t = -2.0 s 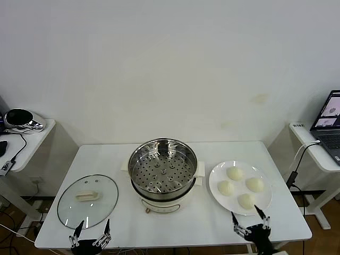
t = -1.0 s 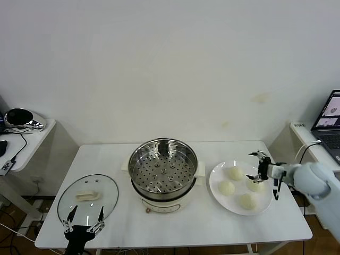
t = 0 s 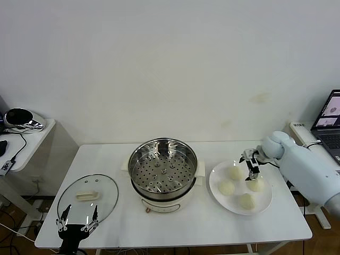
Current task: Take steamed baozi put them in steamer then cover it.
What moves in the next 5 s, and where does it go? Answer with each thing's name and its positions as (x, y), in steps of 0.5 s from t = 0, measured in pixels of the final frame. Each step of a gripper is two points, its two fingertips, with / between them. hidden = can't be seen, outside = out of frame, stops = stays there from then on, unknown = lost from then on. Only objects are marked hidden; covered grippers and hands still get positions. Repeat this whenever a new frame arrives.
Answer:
white baozi: (235, 173) (235, 171) (235, 169) (235, 166) (222, 132) (200, 141) (179, 149) (162, 156) stops
robot's left gripper: (71, 203)/(97, 204) (71, 203)/(97, 204) (71, 204)/(97, 205) (73, 204)/(99, 205) (71, 203)/(97, 204) (66, 201)/(92, 201) (63, 202)/(90, 202) (63, 202)/(90, 201) stops
robot's right gripper: (240, 164)/(245, 180) (234, 164)/(239, 180) (234, 166)/(238, 178) (232, 150)/(236, 162) (204, 122)/(211, 135) (166, 137)/(177, 147) (158, 151)/(171, 157) (154, 152)/(172, 158) (172, 131)/(187, 145) (224, 140)/(232, 159) (237, 167)/(244, 186)

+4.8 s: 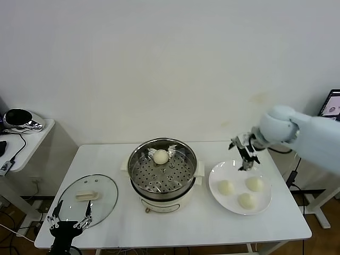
white baozi: (226, 188) (226, 188) (226, 188) (226, 188) (227, 177) (224, 156) (189, 147) (158, 158) (146, 169) stops
robot's right gripper: (235, 158)/(242, 178) (235, 174)/(243, 193) (227, 178)/(234, 195) (224, 180)/(230, 194) (228, 174)/(232, 185) (221, 139)/(224, 152) (178, 140)/(180, 154) (155, 155)/(156, 168) (147, 160)/(148, 176) (167, 142)/(171, 161) (219, 146)/(227, 166)

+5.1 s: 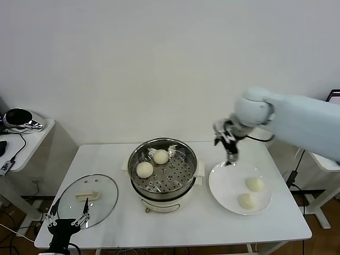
white baozi: (246, 201) (246, 201) (246, 201) (246, 201) (246, 201) (248, 196) (237, 159) (199, 164) (168, 170) (166, 174) (164, 179)
robot's left gripper: (61, 197)/(88, 197) (58, 200)/(86, 199) (56, 201)/(84, 200) (55, 201)/(83, 201) (55, 202)/(83, 201) (55, 201)/(83, 201) (56, 199)/(84, 198) (53, 198)/(81, 196) stops
robot's right gripper: (226, 151)/(235, 170) (248, 175)/(257, 196) (252, 188)/(261, 208) (247, 191)/(254, 209) (245, 193)/(251, 207) (247, 186)/(252, 198) (230, 146)/(234, 158) (182, 149)/(191, 160) (159, 171)/(171, 178) (155, 179)/(170, 184) (155, 166)/(175, 175)

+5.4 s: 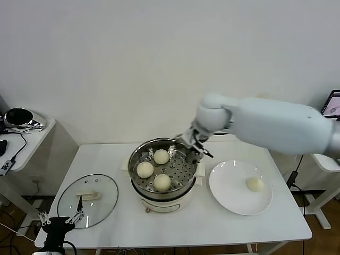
white baozi: (255, 184) (255, 184) (255, 184) (255, 184) (255, 183) (255, 180) (239, 156) (201, 145) (188, 152) (182, 161) (178, 167)
robot's right gripper: (185, 145)/(199, 162) (234, 152)/(242, 171) (255, 167)/(262, 186) (256, 172)/(261, 190) (255, 176)/(260, 190) (255, 175)/(259, 186) (239, 147)/(242, 160) (200, 135)/(201, 150) (179, 150)/(180, 164) (180, 159)/(181, 173) (181, 151)/(182, 170)

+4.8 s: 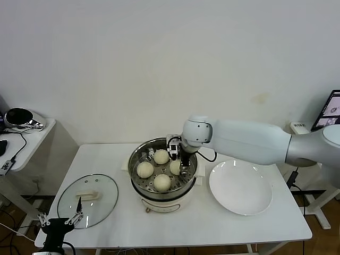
glass lid with cream handle: (88, 201) (88, 201) (88, 201) (88, 201) (88, 201) (88, 201) (88, 201) (84, 199) (80, 196) (77, 189) (80, 167)
robot's left gripper: (53, 197)/(81, 196) (52, 198)/(80, 196) (52, 199)/(80, 197) (44, 197)/(72, 200) (60, 194)/(74, 205) (75, 183)/(81, 195) (78, 176)/(83, 189) (81, 177)/(85, 186) (81, 180)/(82, 181) (67, 170)/(67, 171) (72, 144)/(73, 146)
robot's right gripper: (181, 157)/(182, 173) (179, 144)/(177, 164) (180, 126)/(168, 145) (233, 136)/(211, 146) (298, 175)/(272, 174) (329, 194)/(299, 188) (336, 203)/(305, 196) (336, 205)/(305, 198) (335, 203)/(305, 197) (326, 200)/(296, 195) (312, 201)/(283, 197)

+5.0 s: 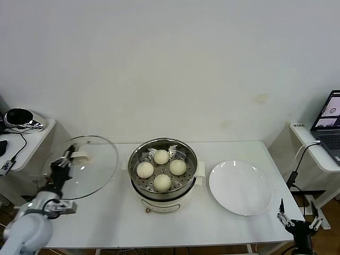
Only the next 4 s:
glass lid with cream handle: (80, 167) (119, 163) (151, 160) (157, 163) (162, 165) stops
robot's left gripper: (72, 144)/(73, 146) (120, 135)/(121, 137) (148, 135)/(148, 137) (157, 139)/(157, 140) (161, 142)/(161, 143) (161, 142)/(161, 145) (152, 141)/(157, 154) (117, 166)/(140, 178) (91, 206)/(116, 207)
robot's right gripper: (312, 201)/(283, 197) (299, 201)/(272, 199) (292, 201)/(266, 199) (291, 202)/(265, 200) (290, 203)/(264, 201) (289, 203)/(264, 201) (288, 203)/(263, 202) (280, 202)/(256, 203) (261, 207)/(238, 210)

